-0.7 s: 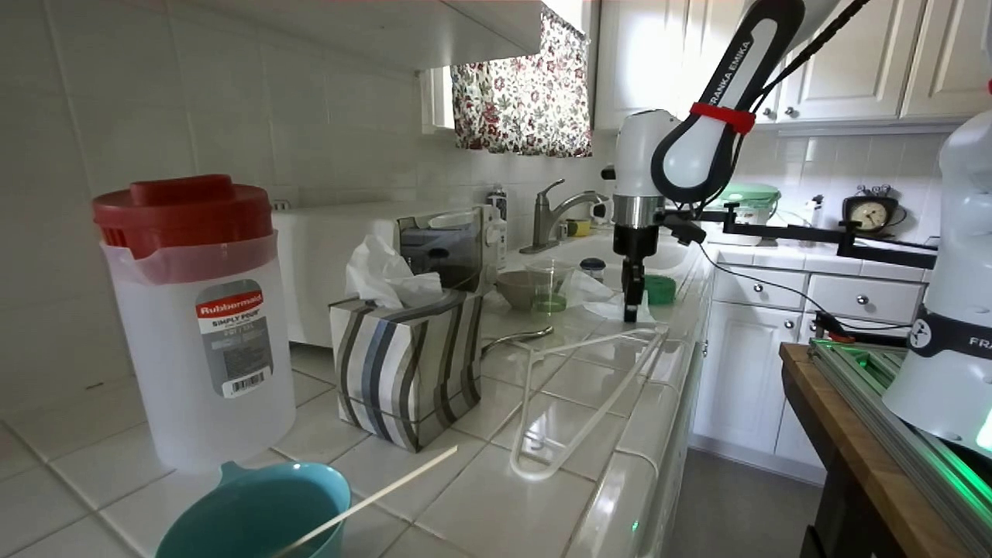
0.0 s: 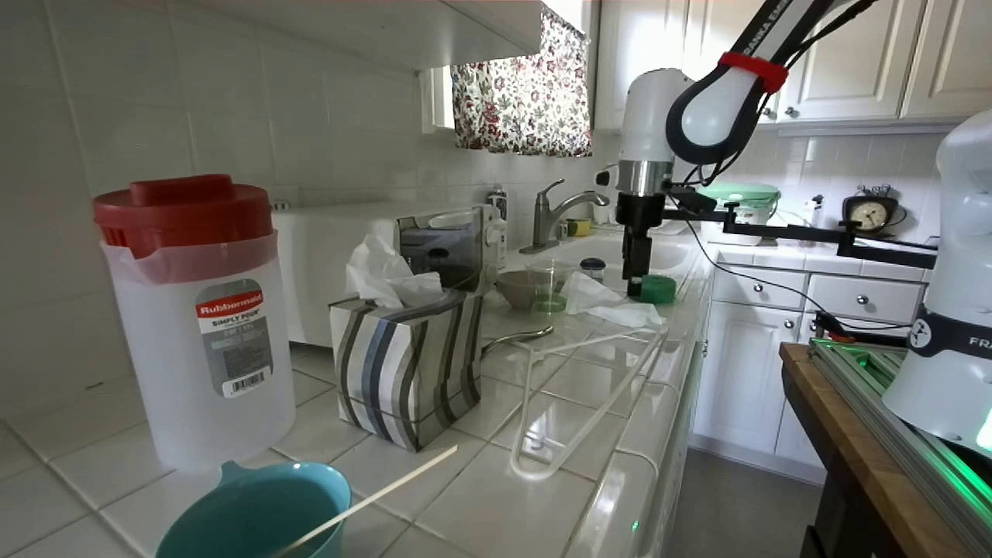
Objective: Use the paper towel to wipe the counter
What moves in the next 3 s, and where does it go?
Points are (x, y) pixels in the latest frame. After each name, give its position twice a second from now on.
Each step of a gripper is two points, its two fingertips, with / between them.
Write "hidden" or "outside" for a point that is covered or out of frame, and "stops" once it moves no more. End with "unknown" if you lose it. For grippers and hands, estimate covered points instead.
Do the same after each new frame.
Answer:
gripper: (627, 280)/(633, 296) (637, 249)/(641, 259) (632, 238)/(634, 244) (623, 248)/(616, 255) (620, 258)/(610, 266) (618, 261)/(609, 269) (601, 248)/(589, 256)

